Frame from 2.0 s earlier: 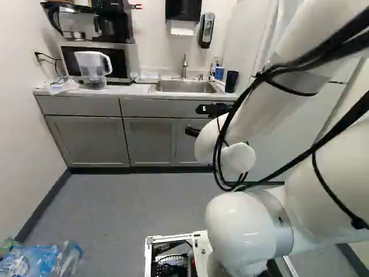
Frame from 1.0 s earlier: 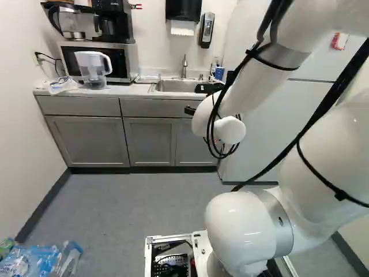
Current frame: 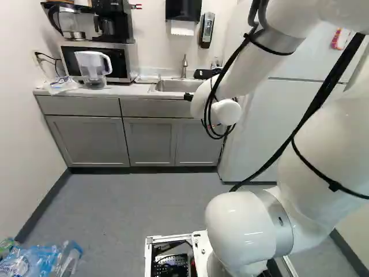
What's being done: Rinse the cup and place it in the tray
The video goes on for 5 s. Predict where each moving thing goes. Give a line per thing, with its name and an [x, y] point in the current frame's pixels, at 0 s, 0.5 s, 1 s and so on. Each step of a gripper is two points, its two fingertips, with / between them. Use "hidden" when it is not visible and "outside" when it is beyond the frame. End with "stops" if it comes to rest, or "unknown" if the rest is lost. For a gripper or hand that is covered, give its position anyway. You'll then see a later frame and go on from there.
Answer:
black robot gripper: [186, 96]/[217, 103] [186, 92]/[217, 98] [186, 88]/[217, 94] [186, 84]/[217, 90] [186, 80]/[217, 86] [186, 76]/[218, 82] [186, 72]/[218, 78] [186, 68]/[219, 74] [187, 63]/[219, 69] [187, 59]/[220, 64] [187, 54]/[220, 59]

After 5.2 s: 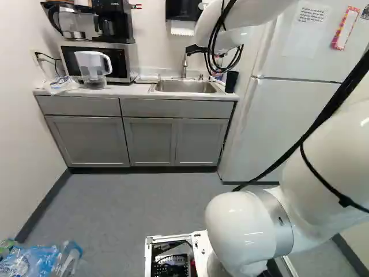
dark plastic cup: [231, 81] [231, 81] [231, 81] [235, 83] [239, 85] [245, 87] [242, 87] [238, 88] [240, 90] [244, 91] [248, 94]
metal faucet handle: [185, 59] [185, 59] [185, 59] [186, 59] [187, 59] [190, 60] [184, 60] [175, 59] stops

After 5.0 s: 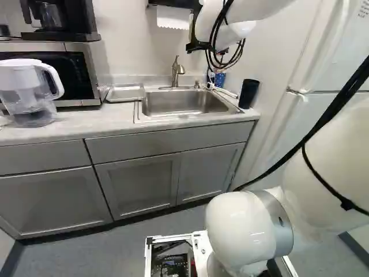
black robot gripper: [188, 50]/[221, 54] [188, 50]/[221, 54] [188, 50]/[221, 54] [188, 50]/[221, 54] [188, 50]/[220, 53] [187, 50]/[217, 53] [186, 50]/[214, 53] [183, 52]/[211, 54] [181, 55]/[207, 57] [179, 57]/[204, 59] [178, 58]/[202, 60]

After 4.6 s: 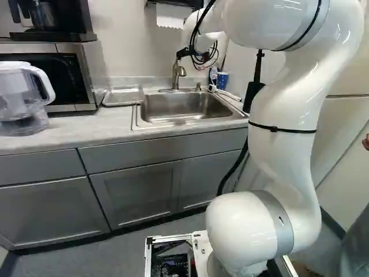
black robot gripper: [179, 58]/[203, 59] [178, 58]/[201, 60] [177, 57]/[201, 59] [177, 56]/[201, 58] [177, 54]/[201, 56] [176, 53]/[201, 55] [175, 56]/[200, 58] [173, 61]/[200, 63] [171, 66]/[199, 68] [172, 73]/[201, 73] [173, 78]/[202, 79]

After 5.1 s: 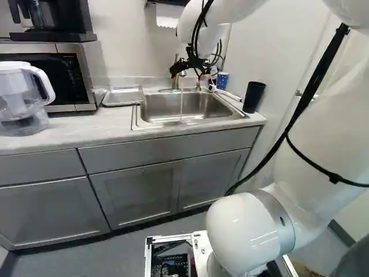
black robot gripper: [173, 79]/[202, 80] [175, 79]/[205, 80] [181, 81]/[211, 82] [189, 84]/[220, 86] [197, 88]/[228, 90] [205, 90]/[237, 94] [213, 90]/[246, 96] [223, 91]/[255, 97] [228, 91]/[261, 98] [231, 90]/[263, 98] [234, 89]/[265, 96]

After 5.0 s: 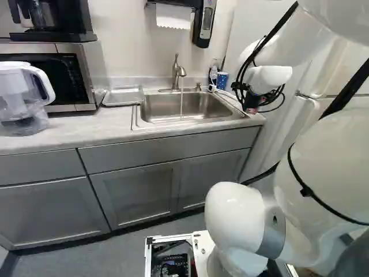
black robot gripper: [234, 89]/[265, 96] [232, 88]/[263, 95] [230, 87]/[260, 93] [229, 87]/[259, 93] [229, 87]/[259, 93] [229, 89]/[259, 92] [229, 89]/[259, 92] [230, 87]/[258, 93] stops

